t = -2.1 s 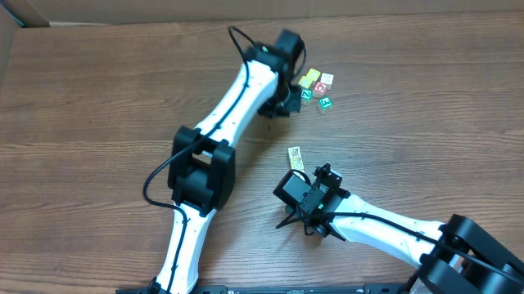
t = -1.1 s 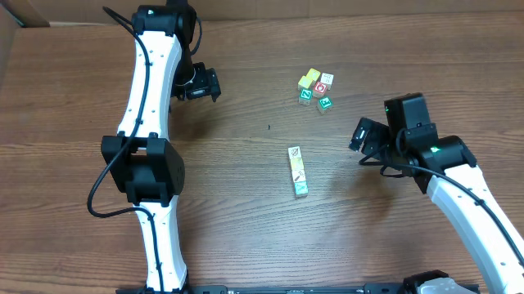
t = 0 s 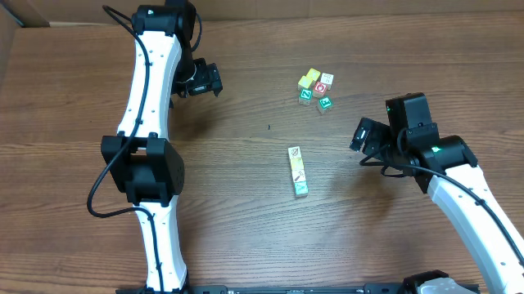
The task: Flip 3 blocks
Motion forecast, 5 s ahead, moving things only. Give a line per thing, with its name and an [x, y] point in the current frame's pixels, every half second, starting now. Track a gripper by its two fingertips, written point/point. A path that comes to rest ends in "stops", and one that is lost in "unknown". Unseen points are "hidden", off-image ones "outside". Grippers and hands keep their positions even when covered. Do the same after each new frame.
robot's left gripper: [176, 106]/[214, 95] [176, 106]/[214, 95] [176, 106]/[214, 95] [176, 106]/[214, 95] [176, 106]/[214, 95] [176, 106]/[214, 95] [176, 106]/[214, 95] [176, 106]/[214, 95] [176, 106]/[214, 95] [179, 100]/[219, 89] [129, 85]/[183, 67]
robot's right gripper: [357, 135]/[395, 149] [357, 134]/[396, 149] [397, 124]/[441, 139] [475, 134]/[518, 144] [472, 168]/[514, 159] [418, 154]/[453, 157] [387, 166]/[431, 162] stops

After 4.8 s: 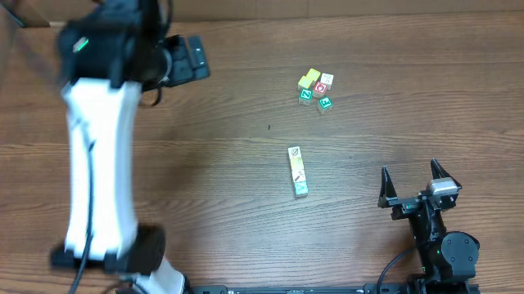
robot's left gripper: [153, 81]/[201, 65] [93, 115]/[154, 97] [82, 206]/[143, 191] [65, 220]/[124, 208] [40, 219]/[102, 220] [69, 179]/[125, 183] [114, 164]/[159, 161] [142, 172]/[179, 163] [149, 175]/[191, 171] stops

